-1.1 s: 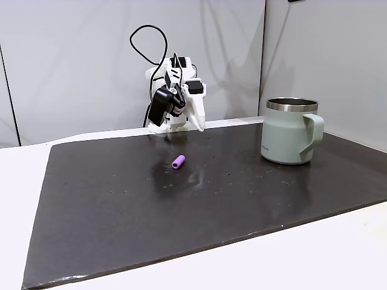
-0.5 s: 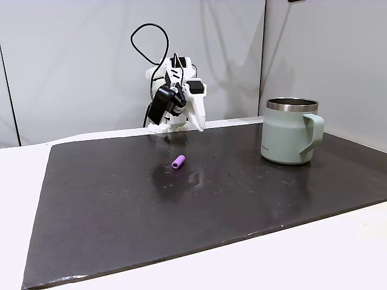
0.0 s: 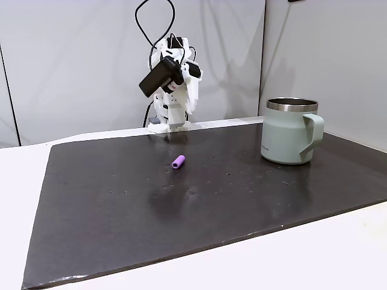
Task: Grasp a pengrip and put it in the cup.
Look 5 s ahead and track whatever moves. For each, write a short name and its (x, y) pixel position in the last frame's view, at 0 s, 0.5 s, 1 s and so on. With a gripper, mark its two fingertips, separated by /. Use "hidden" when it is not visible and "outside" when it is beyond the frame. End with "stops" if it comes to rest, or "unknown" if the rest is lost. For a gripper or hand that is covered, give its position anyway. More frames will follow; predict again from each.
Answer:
purple pen grip: (178, 162) (178, 162) (178, 162) (178, 162) (177, 161) (174, 160) (176, 151) (196, 111) (235, 91) (265, 86) (282, 85)
white robot gripper: (189, 114)/(192, 112) (164, 133)/(168, 132) (157, 143)/(175, 143) (159, 150)/(178, 152) (162, 155)/(180, 158) (166, 158)/(178, 160) (173, 151)/(181, 153) (194, 110)/(201, 112) (234, 91)/(241, 91) (263, 86)/(270, 86) (279, 85)/(287, 85)

